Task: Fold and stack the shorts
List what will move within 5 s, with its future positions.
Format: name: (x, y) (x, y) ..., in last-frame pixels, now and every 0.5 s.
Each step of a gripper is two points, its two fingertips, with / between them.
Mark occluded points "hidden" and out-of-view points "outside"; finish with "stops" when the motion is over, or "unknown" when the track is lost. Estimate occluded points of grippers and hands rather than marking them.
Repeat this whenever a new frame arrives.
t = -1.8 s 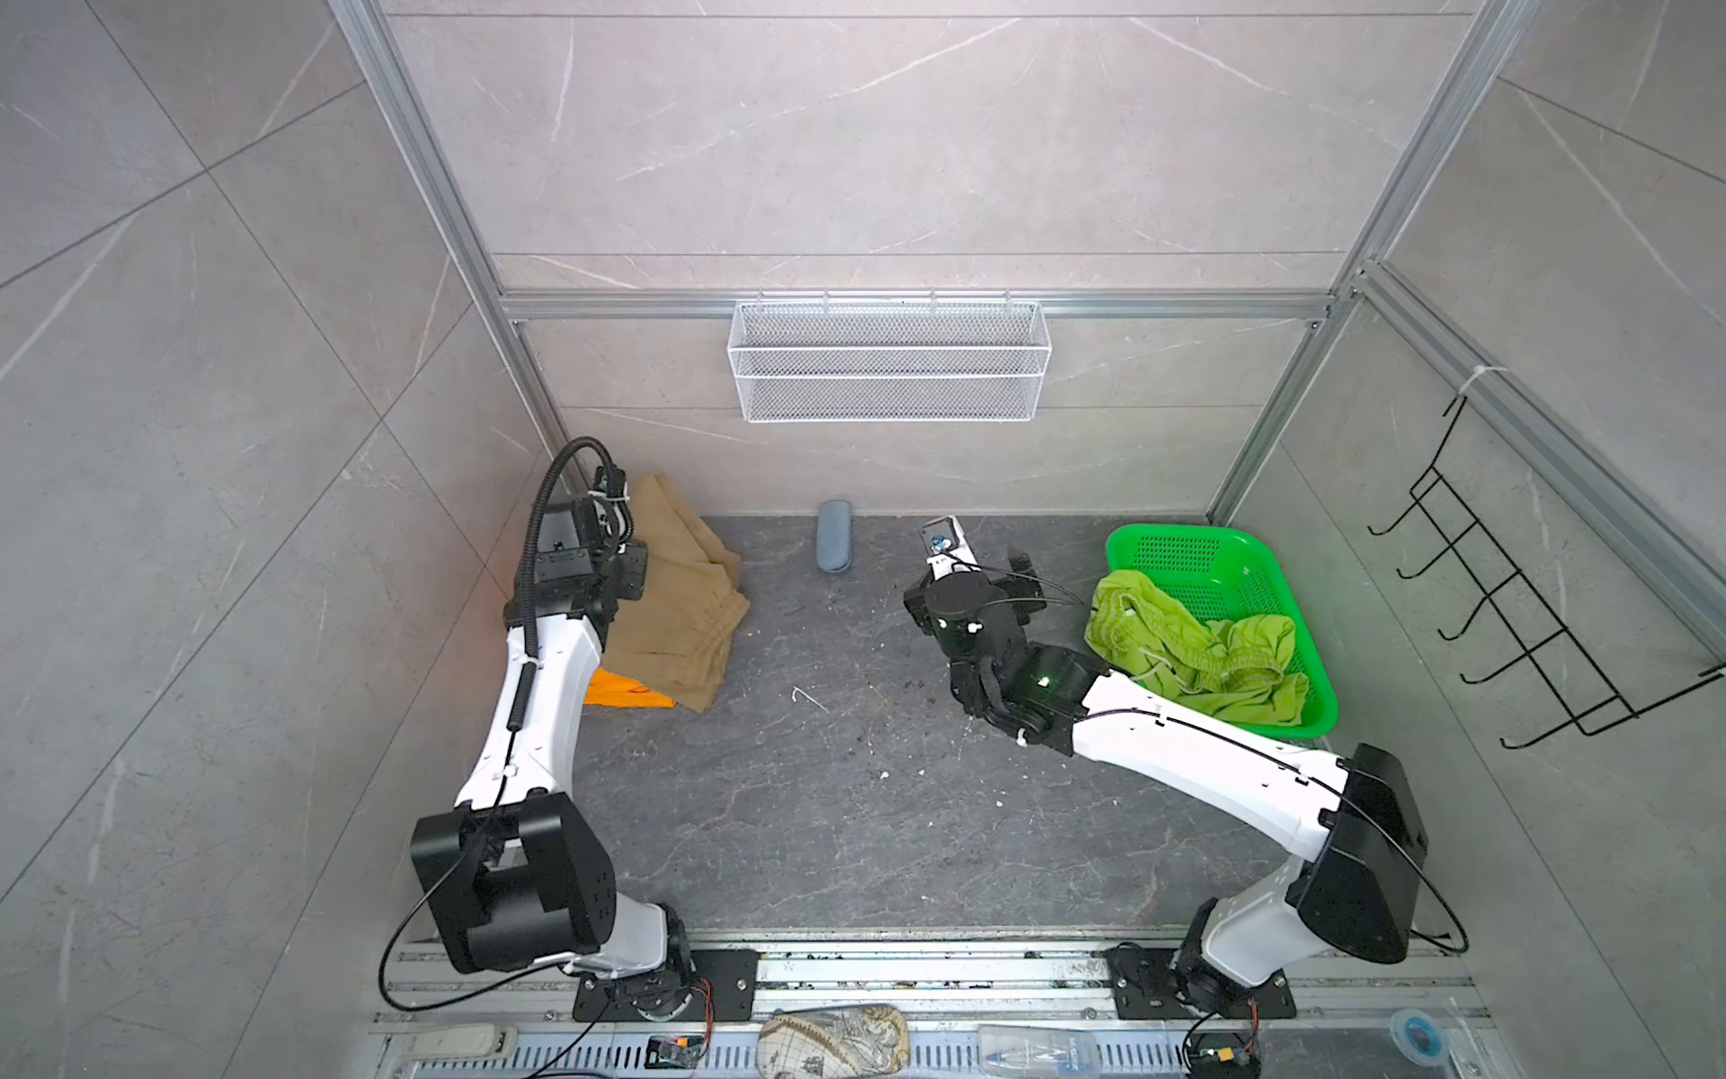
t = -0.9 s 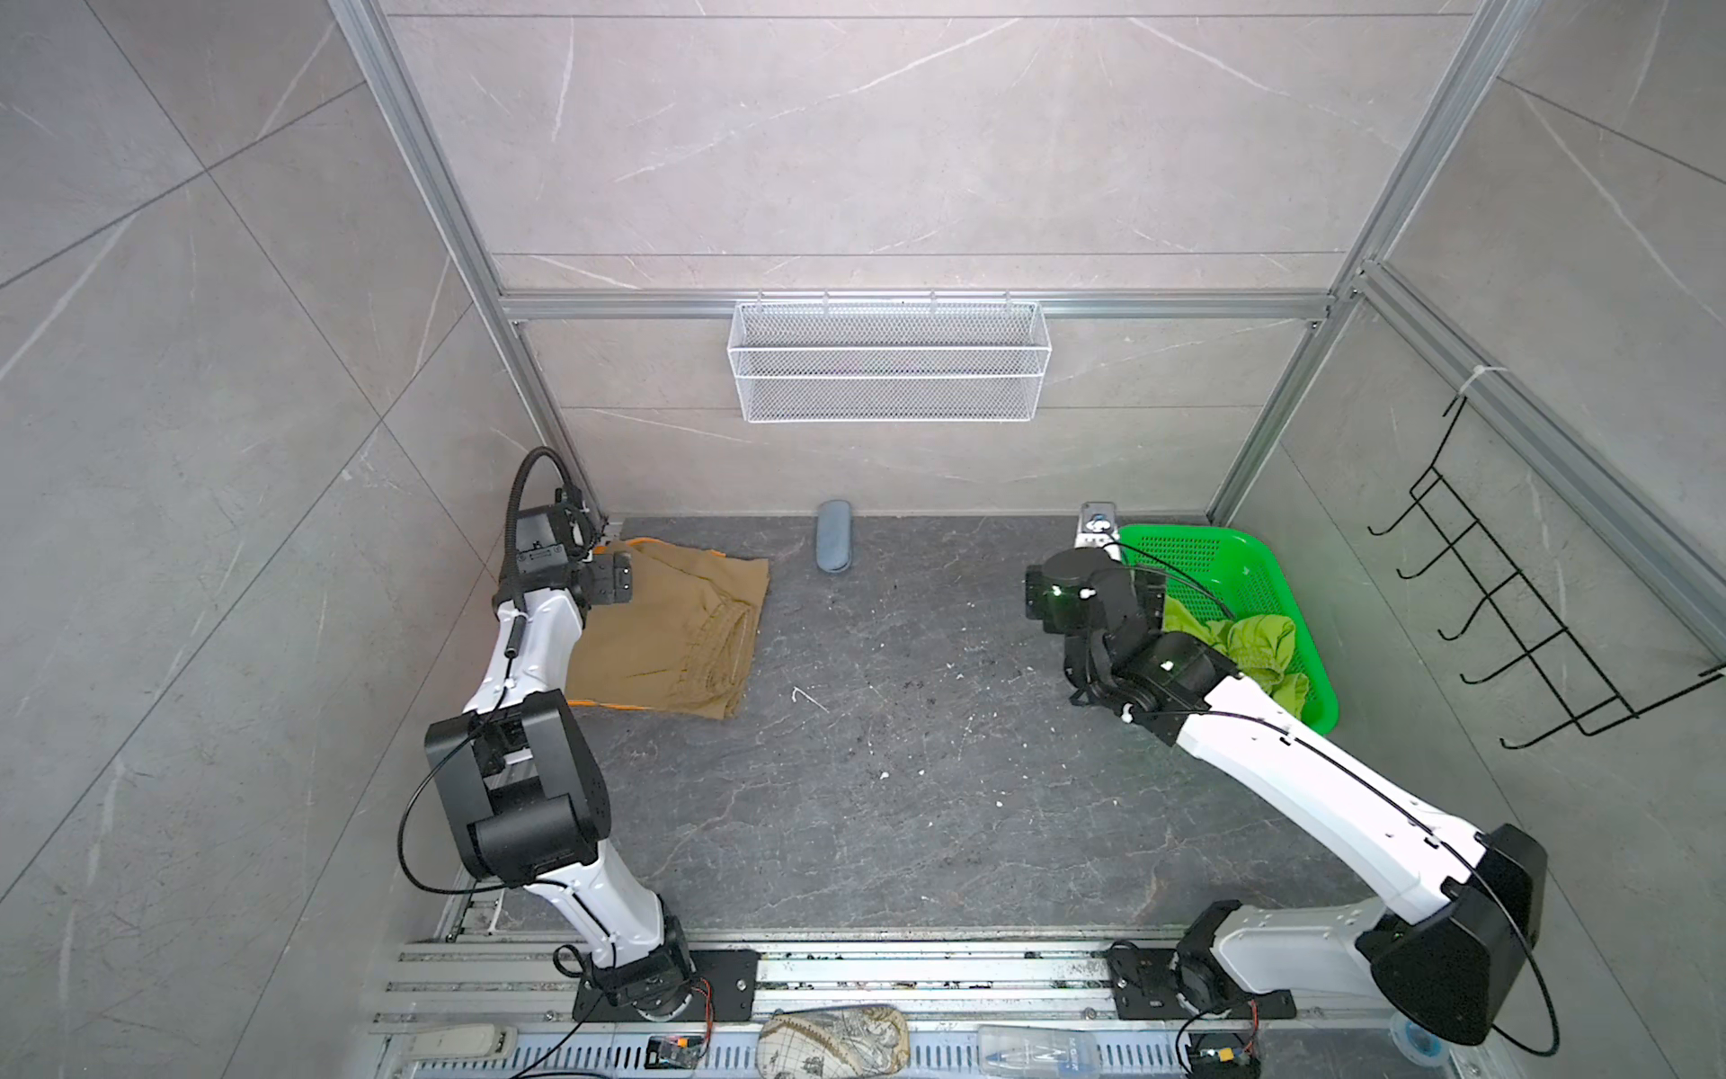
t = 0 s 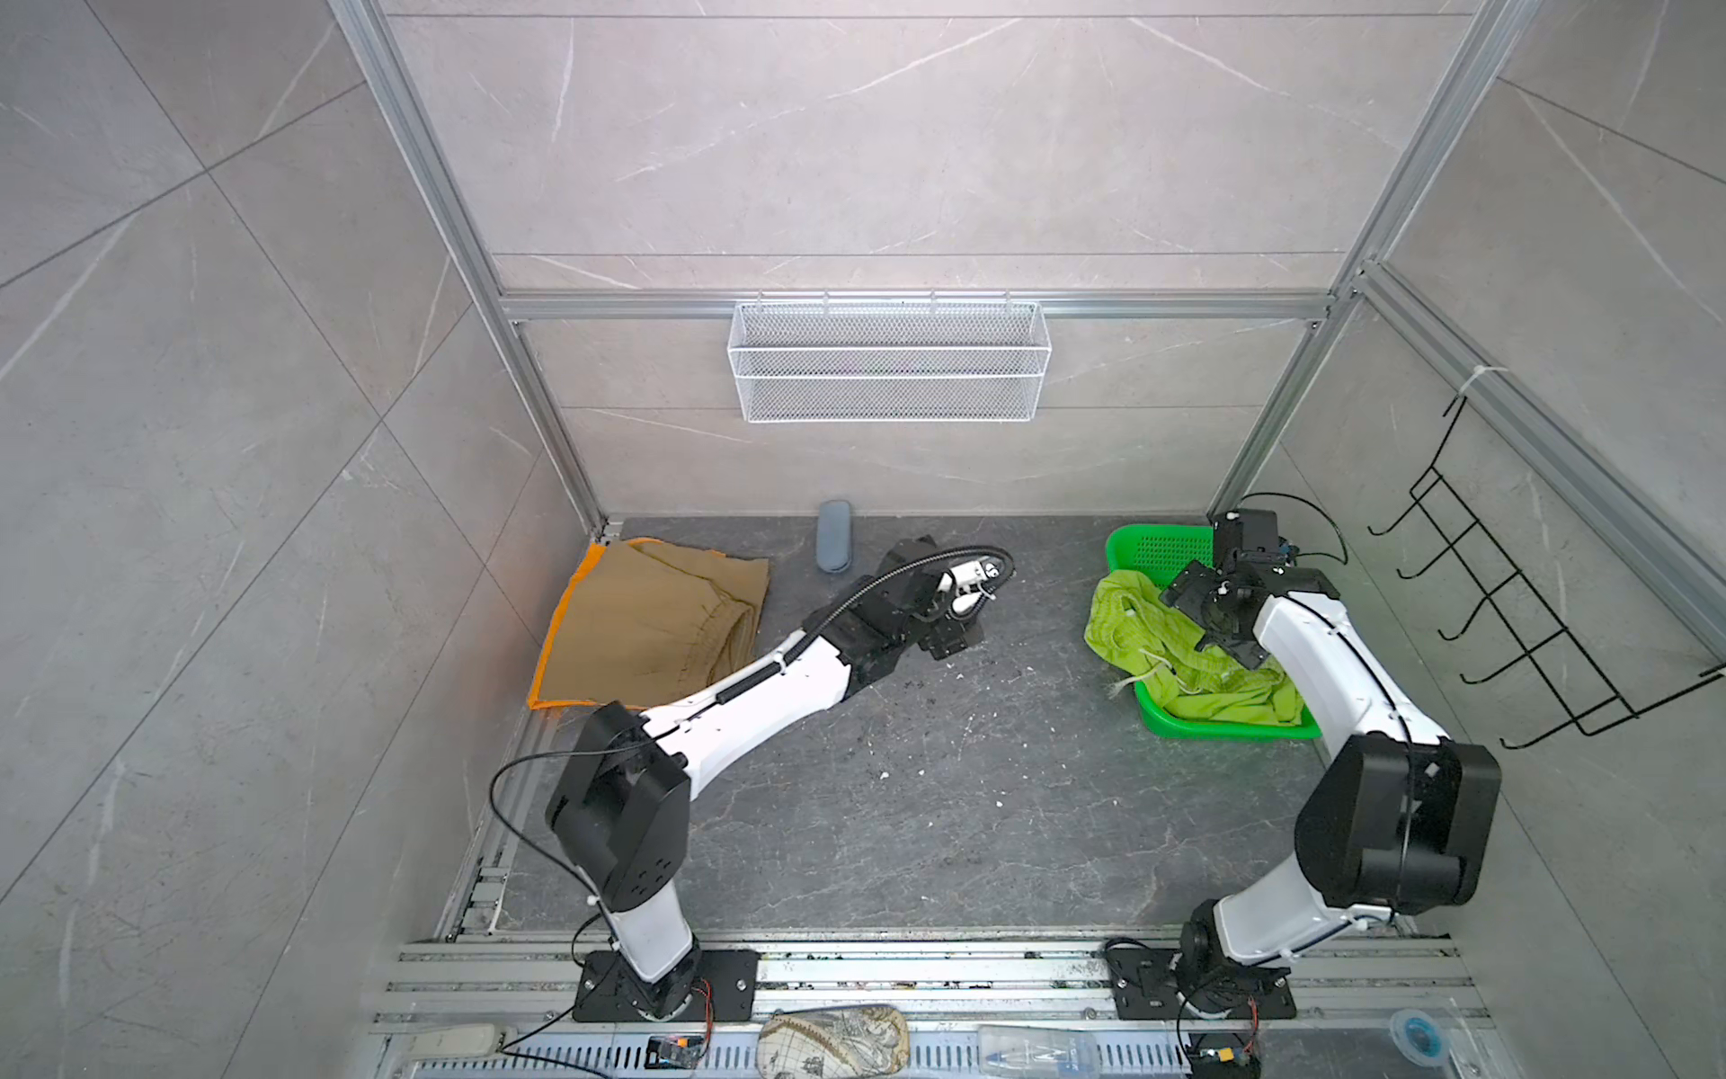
lime green shorts: (1195, 650) (1195, 650) (1195, 650) (1195, 650) (1195, 650) (1195, 650) (1195, 650) (1193, 647) (1189, 596) (1030, 469) (901, 533)
robot's left gripper: (937, 549)/(971, 611) (1003, 579)/(1026, 645) (1007, 590)/(1025, 657) (1006, 597)/(1023, 663) (1003, 603)/(1023, 669) (990, 618)/(1010, 683) (979, 625)/(1000, 690) (973, 630)/(995, 694) (950, 611)/(982, 672) (753, 509)/(830, 525) (709, 590)/(783, 586)
robot's right gripper: (1181, 598)/(1240, 644) (1168, 631)/(1206, 670) (1168, 637)/(1173, 643) (1173, 640)/(1174, 642) (1194, 613)/(1198, 619) (1166, 607)/(1181, 643) (1154, 574)/(1150, 616) (1143, 581)/(1135, 606) (1152, 533)/(1151, 536) (1011, 315)/(1012, 317) (918, 653)/(962, 662)

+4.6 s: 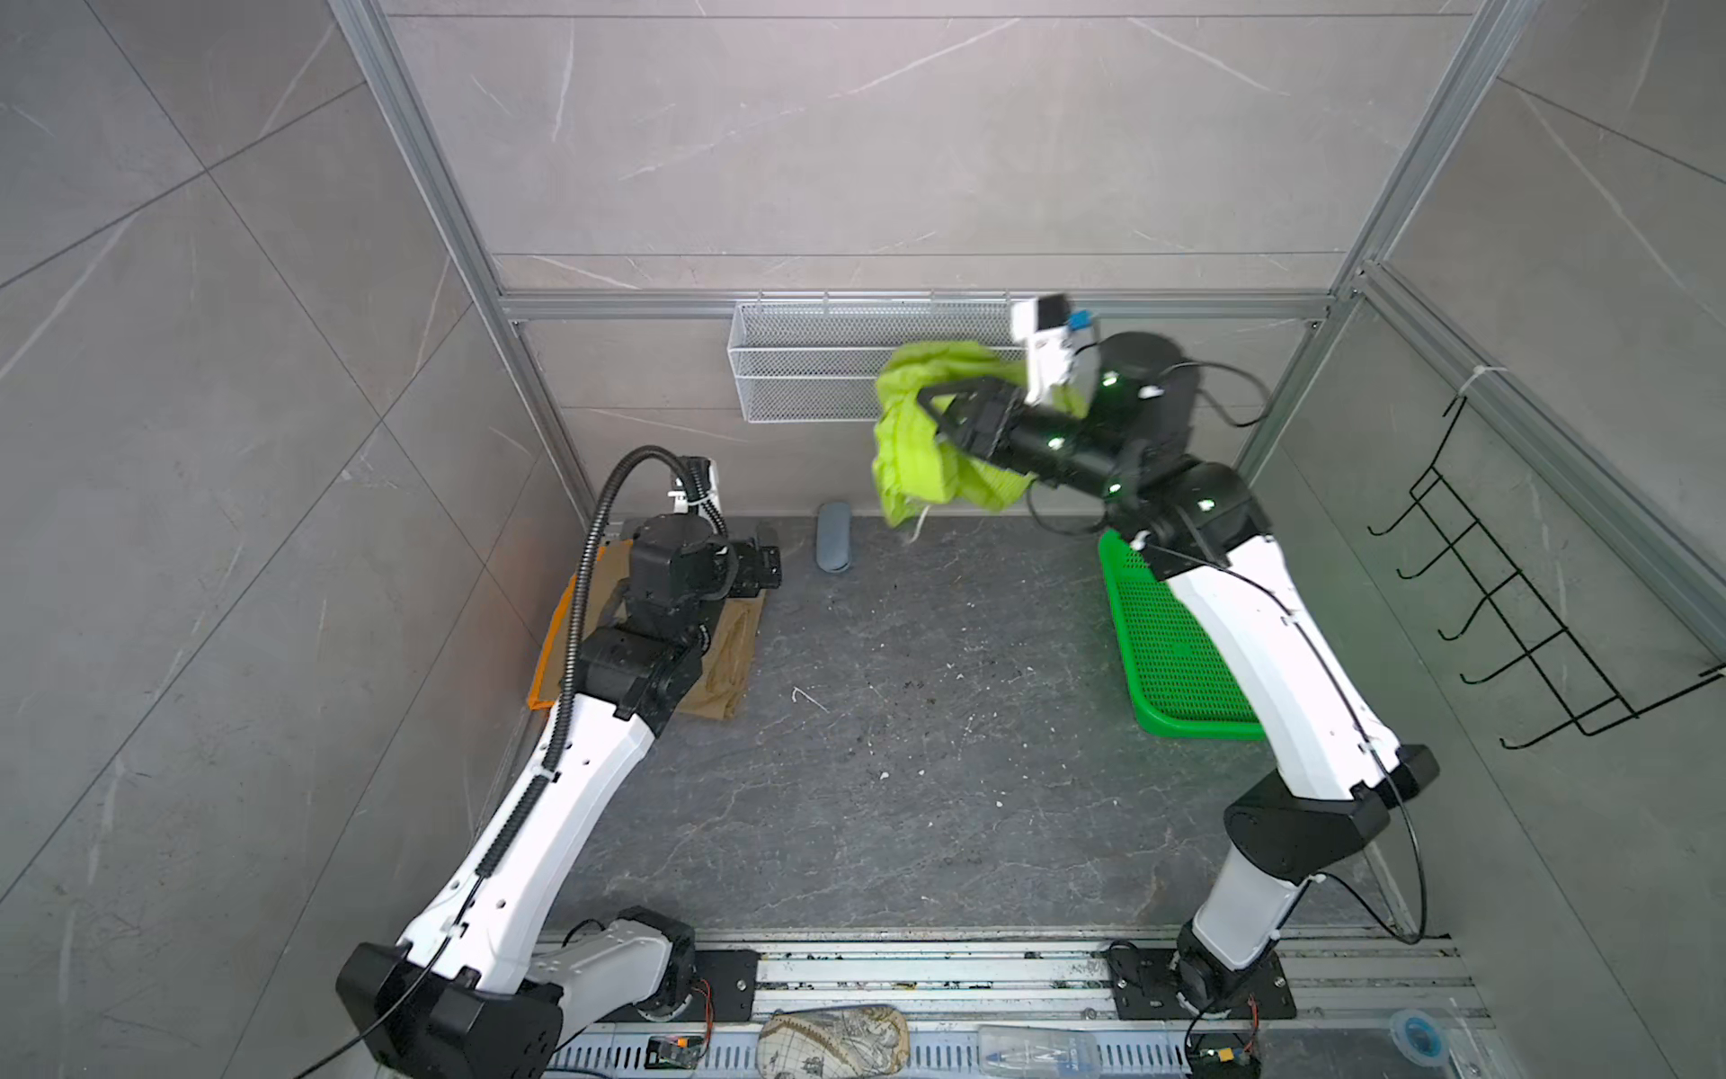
lime green shorts: (960, 426) (879, 572) (879, 572) (940, 560) (1002, 549) (1004, 605) (966, 652) (960, 651) (957, 645) (952, 639) (947, 632)
robot's left gripper: (692, 524)/(773, 524) (720, 596)/(793, 591) (740, 621)/(808, 609) (740, 629)/(808, 617) (737, 643)/(805, 631) (737, 646)/(804, 633) (748, 675)/(811, 655) (772, 688)/(830, 664) stops
robot's right gripper: (921, 395)/(937, 404) (930, 667)/(981, 676) (934, 623)/(979, 642) (921, 601)/(923, 603) (1000, 376)/(1003, 378) (904, 479)/(908, 480) (901, 616)/(960, 620) (1016, 717)/(1083, 725) (1046, 734)/(1103, 746) (1057, 731)/(1060, 731) (1053, 594)/(1057, 595)

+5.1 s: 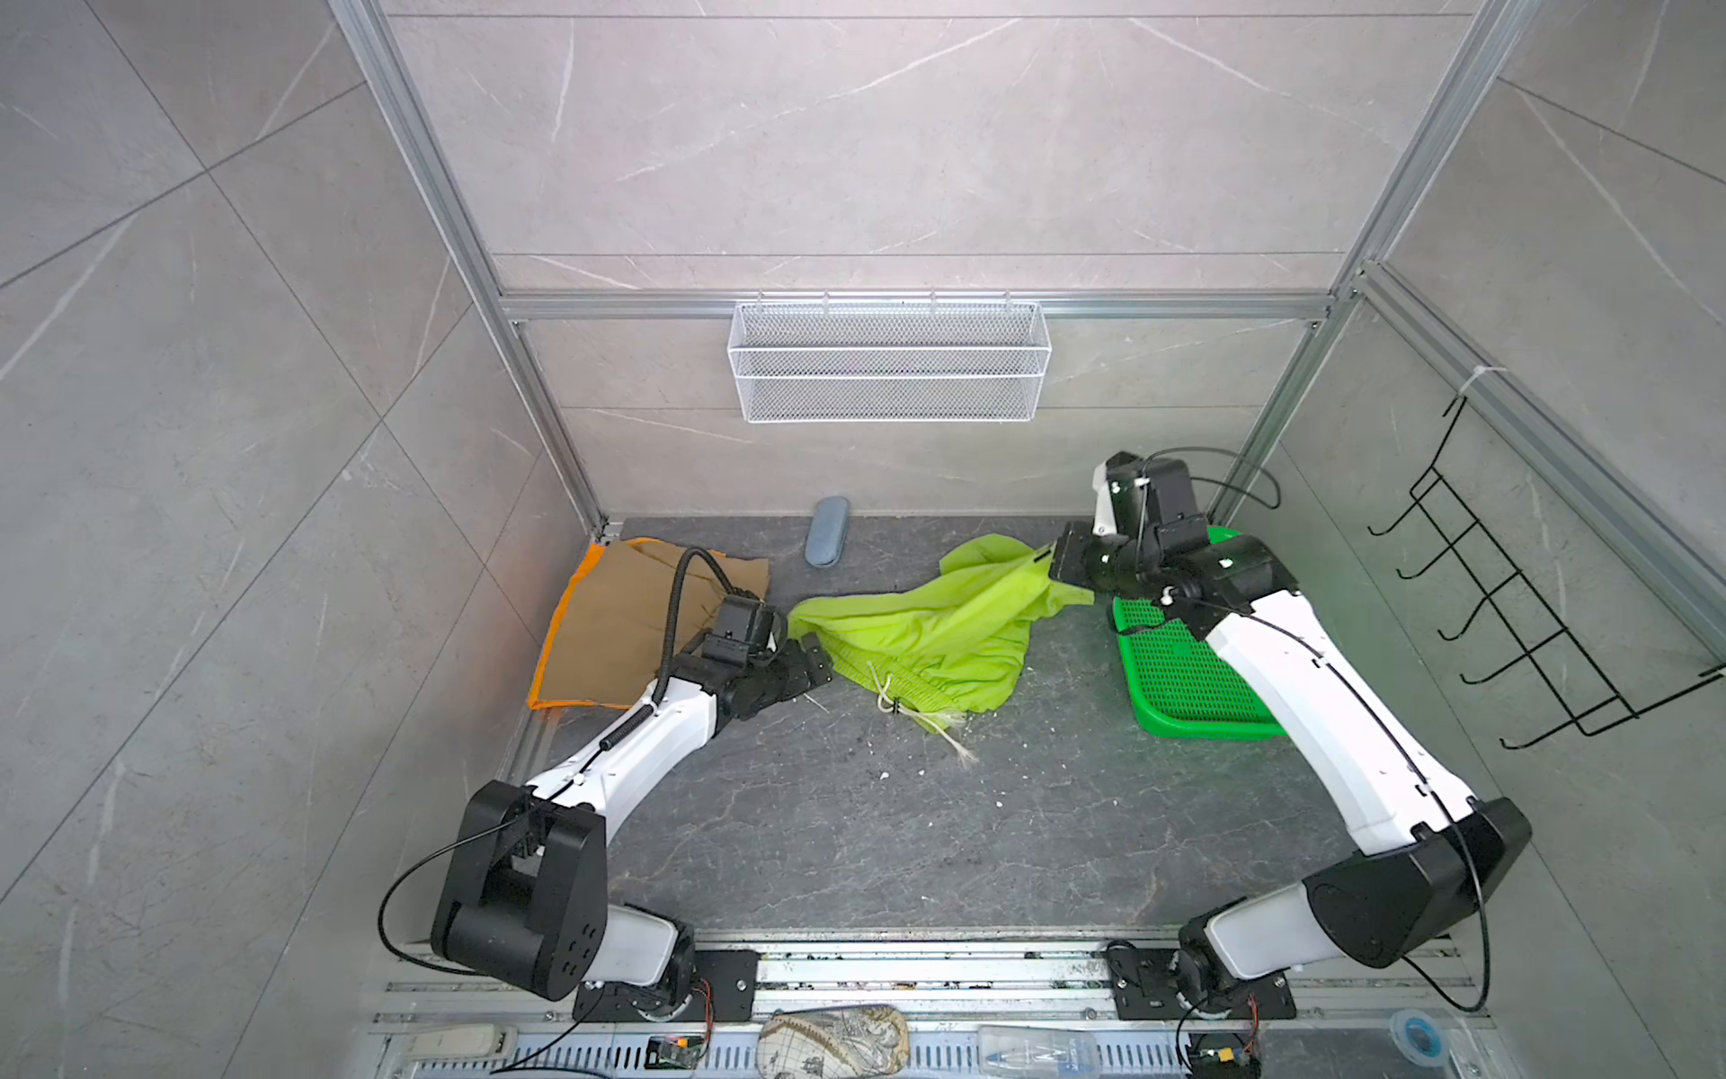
lime green shorts: (947, 631) (982, 608) (1017, 624) (1021, 630) (1025, 633) (1008, 602) (966, 531) (1002, 497) (960, 662) (949, 688) (946, 687)
robot's left gripper: (775, 689)/(830, 662) (782, 694)/(834, 663) (838, 660)/(876, 625) (858, 659)/(905, 649) (864, 642)/(887, 640) (832, 584)/(834, 584) (739, 450)/(741, 449) (693, 431)/(695, 430) (756, 513)/(758, 512) (764, 597)/(765, 596) (760, 578)/(761, 578)
robot's right gripper: (1057, 555)/(1061, 555) (1100, 447)/(1103, 448) (1096, 462)/(1099, 463) (1097, 471)/(1101, 473) (1098, 476)/(1101, 477) (1133, 469)/(1136, 470) (1203, 438)/(1205, 441) (1393, 346)/(1395, 348) (1183, 419)/(1185, 421) (1110, 520)/(1112, 522) (1101, 535)/(1103, 536)

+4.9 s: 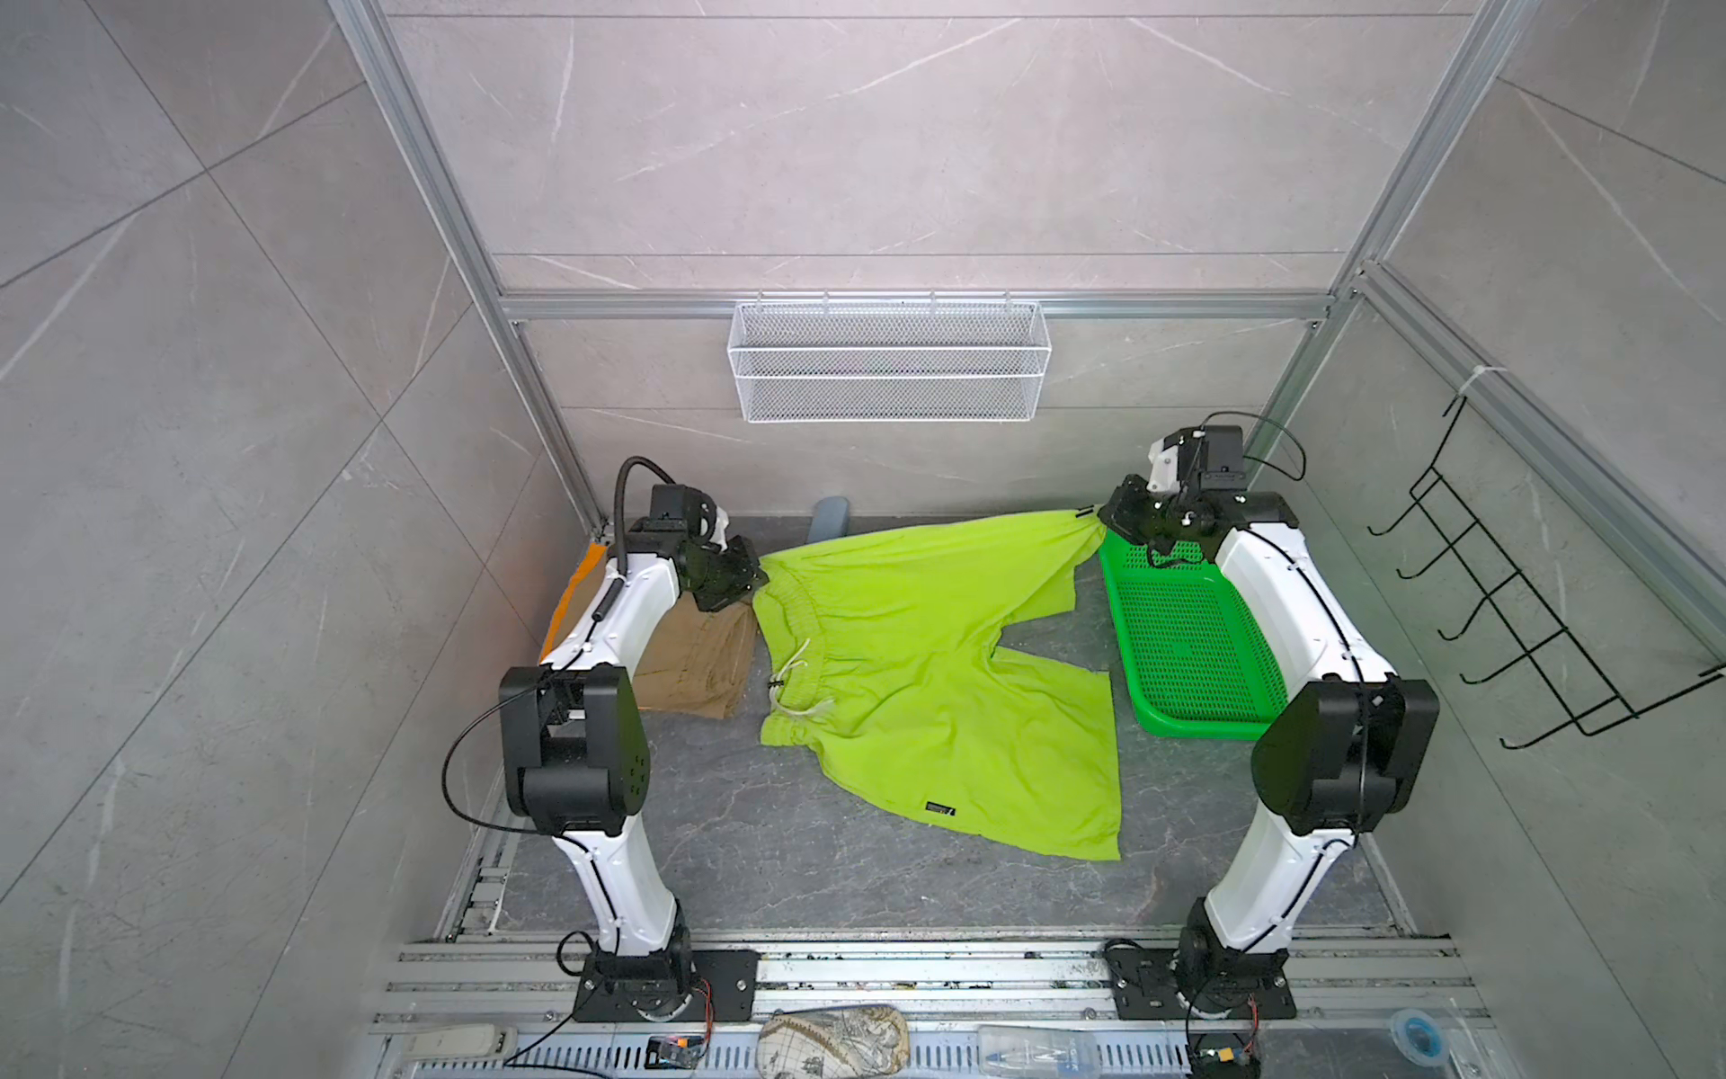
lime green shorts: (947, 682) (944, 704) stops
robot's left gripper: (761, 580)/(763, 579) (757, 597)/(759, 596) (768, 617)/(769, 616) (742, 637)/(785, 607) (790, 688)/(827, 644) (792, 720)/(823, 670) (764, 744)/(793, 693) (750, 720)/(794, 679) (750, 670)/(798, 634) (740, 663)/(770, 614) (771, 627)/(774, 575)
robot's right gripper: (1101, 512)/(1104, 513) (1105, 630)/(1108, 632) (1089, 679)/(1091, 681) (1073, 662)/(1106, 678) (1029, 653)/(1080, 681) (1009, 718)/(1060, 748) (1033, 695)/(1083, 729) (1050, 687)/(1102, 722) (1061, 682)/(1101, 711) (1072, 681)/(1075, 683) (1074, 622)/(1077, 623)

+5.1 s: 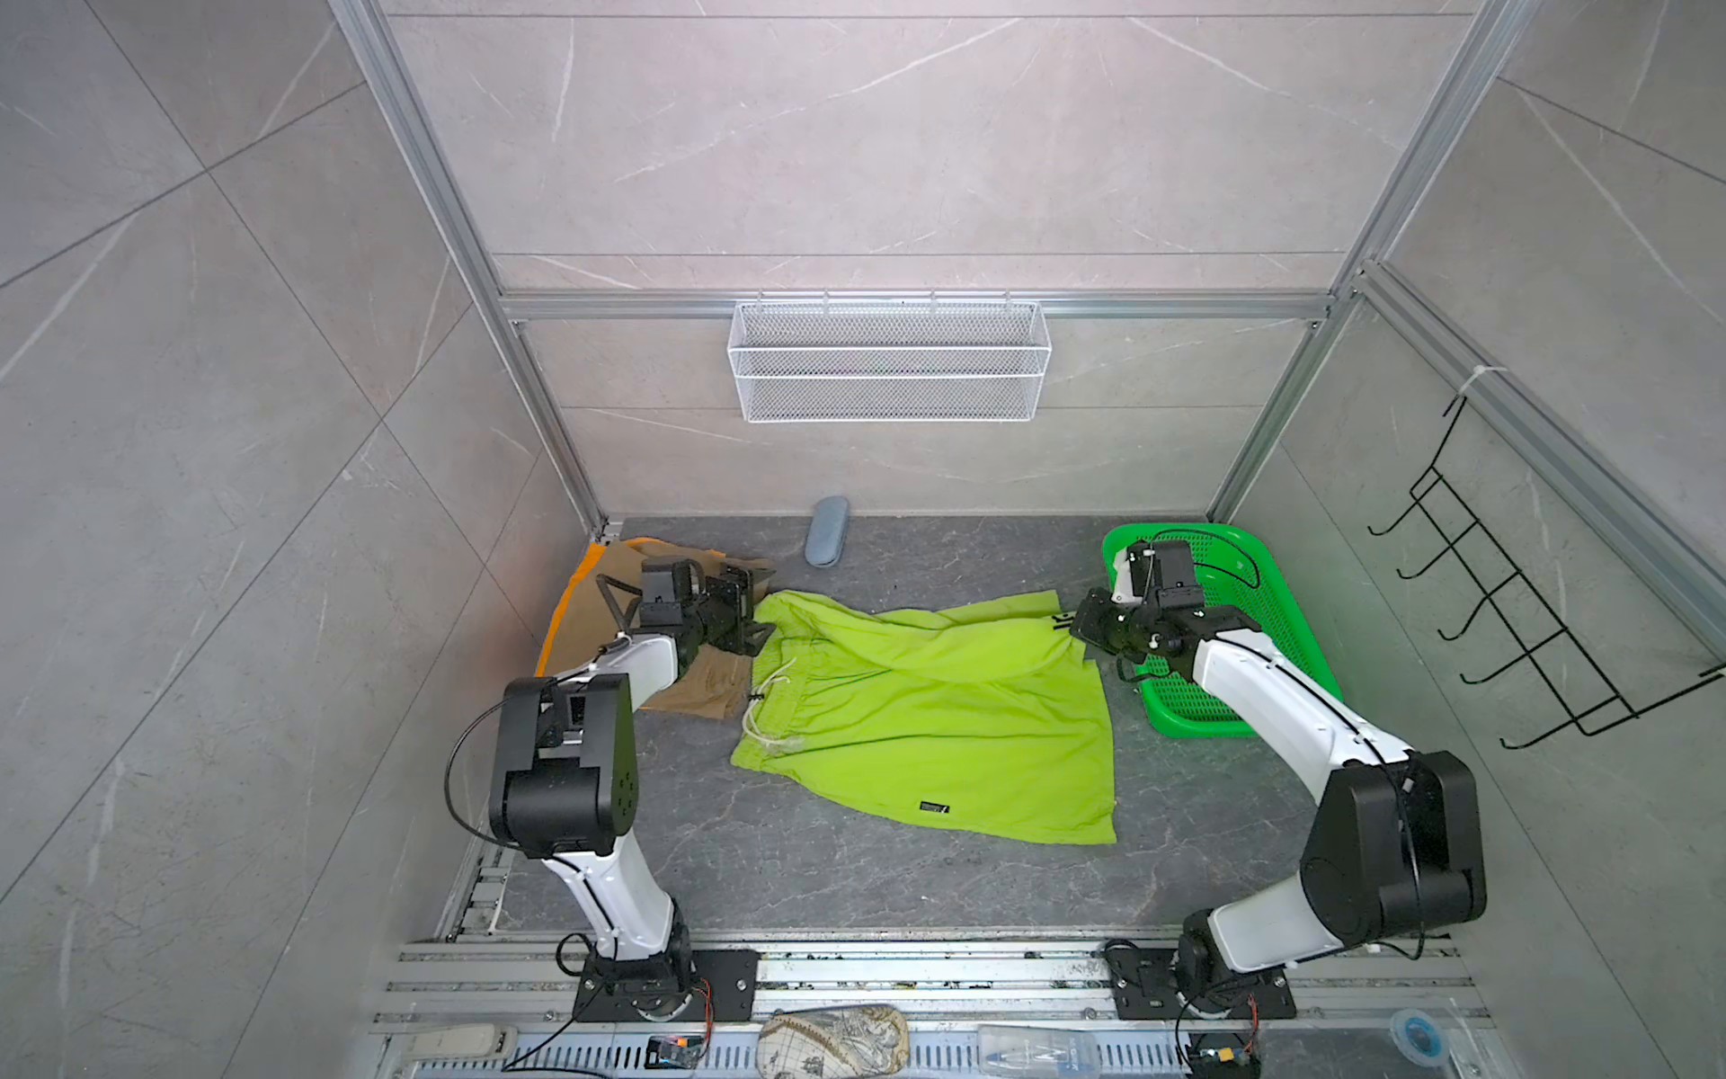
lime green shorts: (936, 715) (936, 715) (936, 715) (940, 695) (950, 686) (952, 705) (953, 702) (956, 687) (951, 702) (948, 692) (947, 688)
robot's left gripper: (777, 624)/(776, 573) (784, 619)/(778, 576) (777, 618)/(776, 607) (782, 586)/(782, 585) (791, 557)/(791, 556) (770, 693)/(771, 692) (792, 718)/(793, 717) (769, 632)/(770, 631) (774, 702)/(775, 701) (773, 731)/(773, 730) (774, 711)/(774, 710)
robot's right gripper: (1074, 622)/(1077, 623) (1080, 620)/(1082, 622) (1083, 618)/(1086, 619) (1093, 584)/(1096, 585) (1124, 570)/(1127, 571) (1074, 737)/(1077, 738) (1068, 706)/(1071, 707) (1106, 675)/(1109, 676) (1087, 789)/(1090, 790) (1067, 673)/(1070, 673) (1098, 757)/(1126, 764)

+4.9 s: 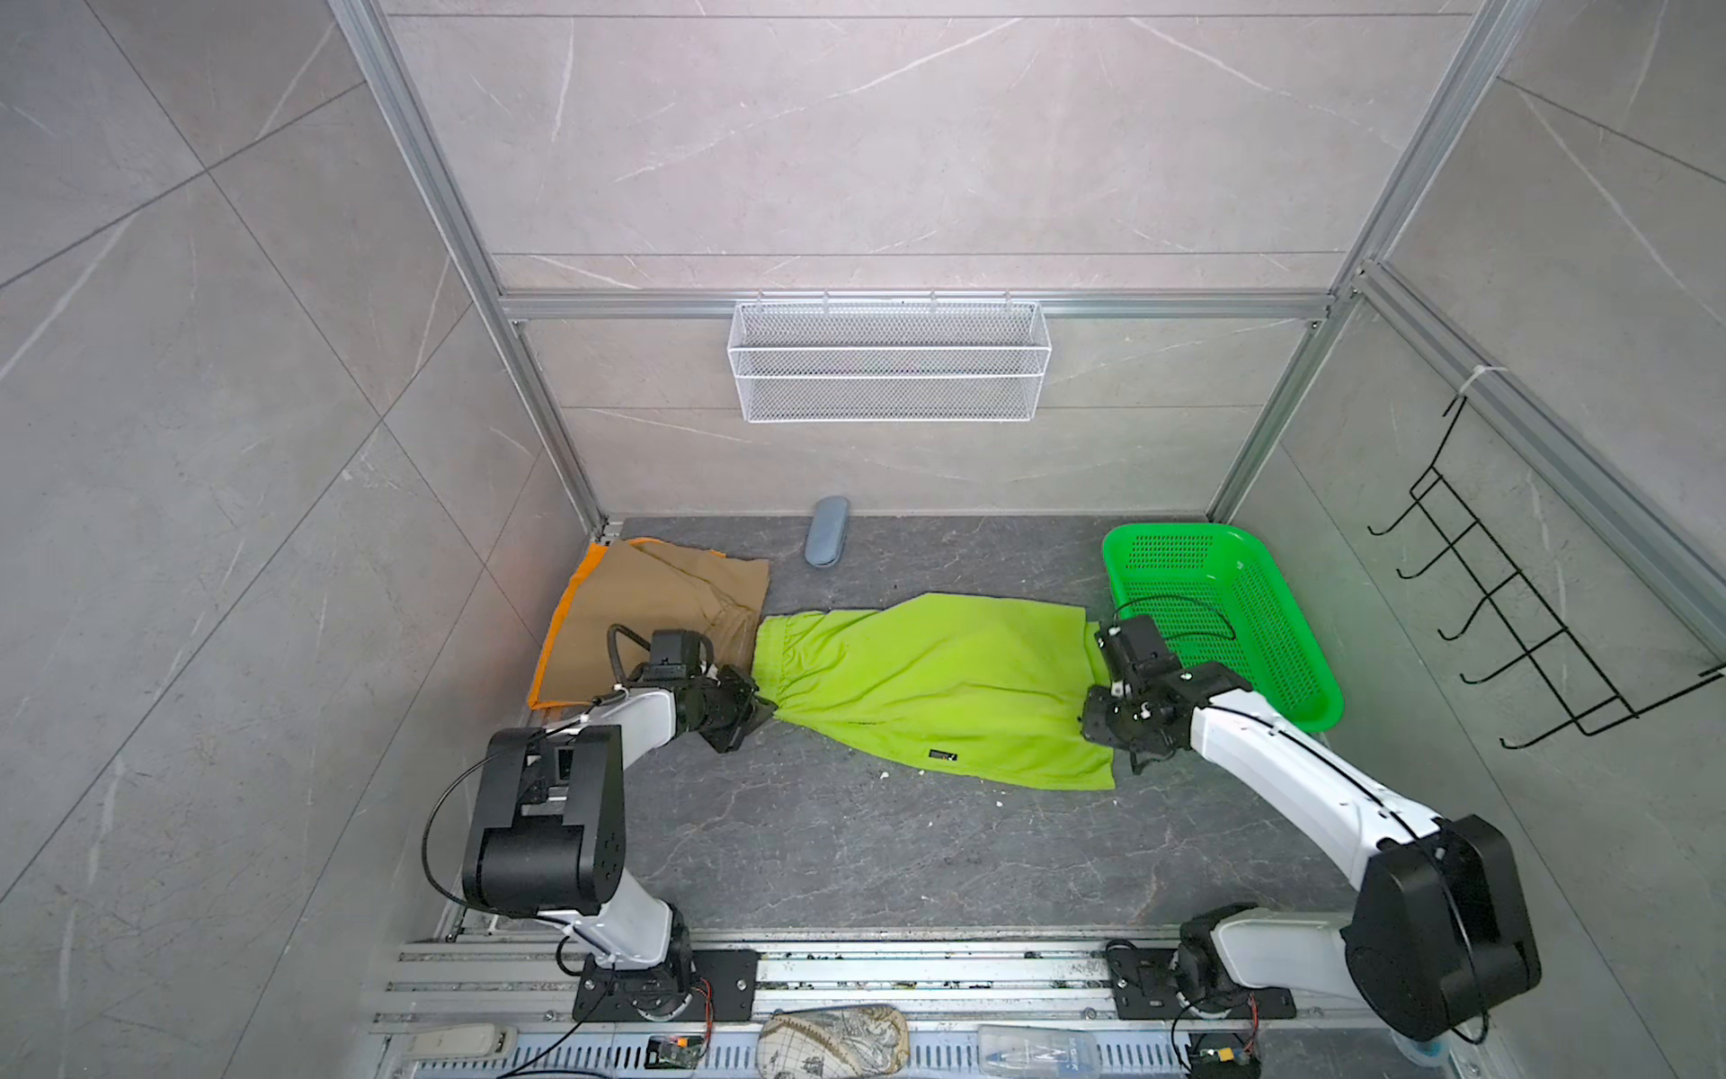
lime green shorts: (947, 688) (947, 691) (947, 691) (943, 698) (938, 701) (934, 701) (933, 706) (928, 720) stops
robot's left gripper: (773, 710)/(774, 709) (774, 712)/(774, 711) (774, 711)/(774, 710) (757, 711)/(758, 709) (754, 714)/(756, 708) (739, 676)/(766, 625) (810, 723)/(839, 673) (802, 762)/(827, 707) (810, 671)/(840, 622) (789, 697)/(811, 645) (832, 710)/(853, 655)
robot's right gripper: (1101, 725)/(1110, 727) (1079, 733)/(1129, 747) (1091, 730)/(1096, 732) (1099, 752)/(1102, 753) (1089, 771)/(1121, 785) (1047, 685)/(1096, 721) (1016, 726)/(1058, 769) (1041, 711)/(1101, 744) (967, 637)/(1010, 671) (976, 641)/(1017, 675) (1004, 619)/(1050, 651)

